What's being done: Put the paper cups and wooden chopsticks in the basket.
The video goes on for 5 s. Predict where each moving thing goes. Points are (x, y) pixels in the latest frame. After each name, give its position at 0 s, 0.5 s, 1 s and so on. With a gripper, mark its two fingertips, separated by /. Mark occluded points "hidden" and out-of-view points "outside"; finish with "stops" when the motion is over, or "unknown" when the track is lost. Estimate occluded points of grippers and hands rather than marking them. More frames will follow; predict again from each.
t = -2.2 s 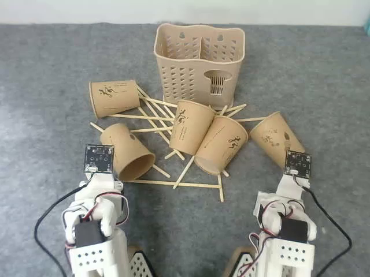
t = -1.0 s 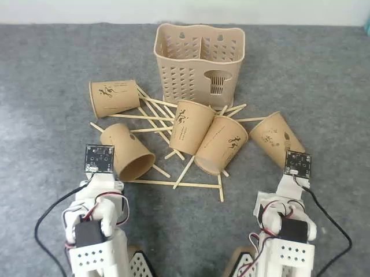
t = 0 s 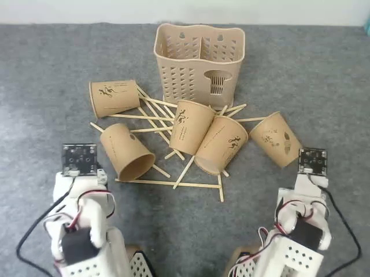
brown paper cup: (114, 98) (114, 98) (114, 98) (105, 90) (94, 80) (116, 66) (147, 51) (178, 35) (185, 48) (160, 104) (151, 138)
wooden chopstick: (200, 147) (200, 147) (200, 147) (200, 147) (200, 147) (200, 147) (200, 147) (200, 147) (200, 147) (200, 147) (209, 152)
left gripper: (84, 167)/(97, 165) (69, 138)/(91, 138) (77, 119)/(98, 120) (83, 107)/(96, 108) (86, 97)/(92, 97) (108, 86)/(113, 86) (136, 75)/(140, 76) (163, 64)/(167, 66) (170, 72)/(174, 75) (148, 122)/(153, 124) (140, 151)/(143, 155)
right gripper: (291, 189)/(297, 190) (296, 176)/(302, 177) (302, 176)/(308, 178) (302, 174)/(308, 176) (300, 172)/(306, 174) (299, 172)/(305, 174) stops

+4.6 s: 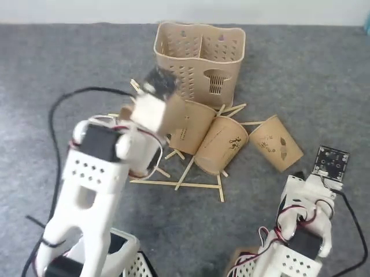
brown paper cup: (154, 117) (150, 144) (110, 130) (71, 122) (40, 142) (37, 151) (38, 147) (43, 147) (51, 149) (58, 150) (61, 148)
brown paper cup: hidden (126, 152) (125, 153) (119, 157) (97, 172) (88, 177) (88, 177) (88, 177) (89, 177) stops
brown paper cup: (221, 145) (228, 149) stops
wooden chopstick: (200, 147) (211, 153) (209, 152) stops
left gripper: (143, 134)/(147, 136) (139, 156)/(142, 160) (101, 146)/(105, 148) (64, 138)/(68, 140) (33, 143)/(38, 142) (15, 147)/(20, 143) (11, 142)/(17, 136) (12, 139)/(23, 130) (20, 142)/(35, 132) (29, 147)/(43, 138) (32, 153)/(39, 148)

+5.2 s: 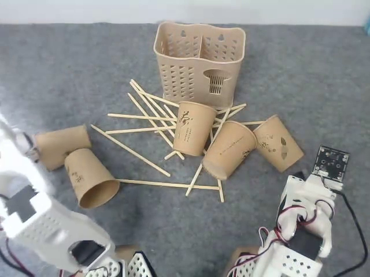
brown paper cup: (62, 147) (79, 132) (91, 118) (100, 109) (101, 108) (102, 107) (105, 80) (135, 52) (181, 34) (208, 26) (207, 29)
left gripper: (34, 156)/(38, 152) (60, 131)/(64, 128) (82, 109)/(85, 106) (99, 101)/(102, 99) (102, 101)/(106, 98) (102, 98)/(105, 96) (105, 72)/(109, 69) (136, 49)/(140, 48) (184, 39)/(189, 40) (212, 35)/(218, 37) (210, 40)/(219, 41)
right gripper: (297, 173)/(302, 173) (297, 173)/(302, 173) (297, 173)/(302, 173) (297, 173)/(302, 173) (297, 173)/(302, 173) (297, 173)/(302, 173) (295, 171)/(301, 171) (291, 165)/(299, 166) (287, 158)/(299, 159) (284, 153)/(298, 154) (282, 150)/(296, 151)

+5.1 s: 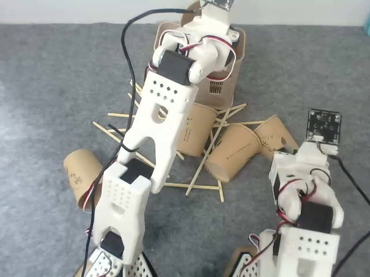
brown paper cup: (207, 30) (219, 56) stops
brown paper cup: (233, 152) (233, 152) (233, 152) (233, 152) (235, 154) (239, 156) (252, 175) (252, 176) (248, 176) (247, 182) (246, 184)
brown paper cup: (276, 143) (276, 143) (276, 143) (276, 143) (276, 143) (277, 142) (275, 141) (276, 142) (273, 146) (269, 146) (269, 107)
left gripper: (209, 40)/(220, 42) (195, 42)/(229, 40) (148, 62)/(180, 62) (103, 96)/(134, 95) (91, 114)/(120, 111) (93, 119)/(122, 116) (94, 119)/(122, 117) (95, 122)/(123, 119) stops
right gripper: (282, 149)/(296, 151) (284, 148)/(299, 150) (280, 136)/(294, 138) (272, 125)/(286, 127) (271, 120)/(284, 123) (272, 116)/(286, 120) (284, 115)/(297, 119) (265, 112)/(283, 116) (265, 114)/(280, 118) (277, 121)/(285, 124) (286, 90)/(291, 91)

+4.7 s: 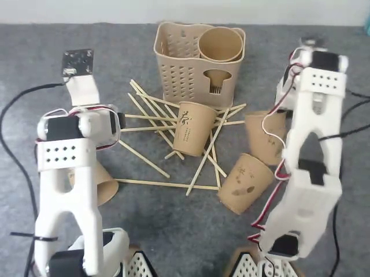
brown paper cup: (91, 178) (91, 178) (91, 178) (91, 178) (91, 178) (91, 178) (91, 178) (91, 178) (90, 175) (98, 160) (130, 121)
brown paper cup: (267, 137) (271, 86) (251, 60) (227, 37) (219, 46) (220, 53) stops
left gripper: (95, 122)/(124, 119) (95, 122)/(124, 119) (93, 123)/(122, 120) (91, 125)/(119, 121) (72, 133)/(98, 127) (67, 156)/(91, 156) (76, 180)/(96, 191) (81, 187)/(100, 199) (81, 182)/(92, 188) (86, 164)/(91, 166) (111, 120)/(115, 121)
right gripper: (283, 114)/(287, 116) (288, 74)/(293, 75) (269, 50)/(274, 51) (245, 30)/(250, 30) (236, 37)/(245, 35) (247, 54)/(266, 52) (258, 70)/(280, 68) (260, 73)/(282, 71) (261, 76)/(283, 75) (270, 93)/(292, 93) (282, 130)/(302, 133)

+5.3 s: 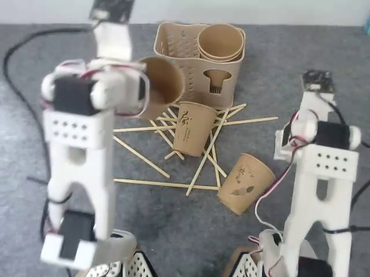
brown paper cup: (158, 87) (195, 41) (216, 28) (227, 28) (225, 41) (220, 50) stops
brown paper cup: (246, 184) (240, 186) (238, 186) (237, 186) (237, 186) (237, 186) (237, 186) (236, 188) (235, 190) (249, 159) (265, 125)
left gripper: (136, 84)/(141, 84) (171, 41)/(176, 41) (193, 26)/(198, 25) (198, 25)/(212, 23) (182, 33)/(213, 27) (149, 52)/(185, 44) (92, 94)/(131, 85) (80, 110)/(114, 102) (86, 110)/(120, 102) (92, 119)/(124, 114) (101, 130)/(130, 128)
right gripper: (280, 155)/(300, 158) (265, 175)/(286, 176) (261, 180)/(282, 181) (260, 181)/(281, 182) (264, 180)/(284, 181) (263, 180)/(279, 177) (246, 182)/(255, 169) (240, 186)/(245, 172) (242, 181)/(244, 175) (247, 164)/(250, 159) (264, 141)/(268, 137)

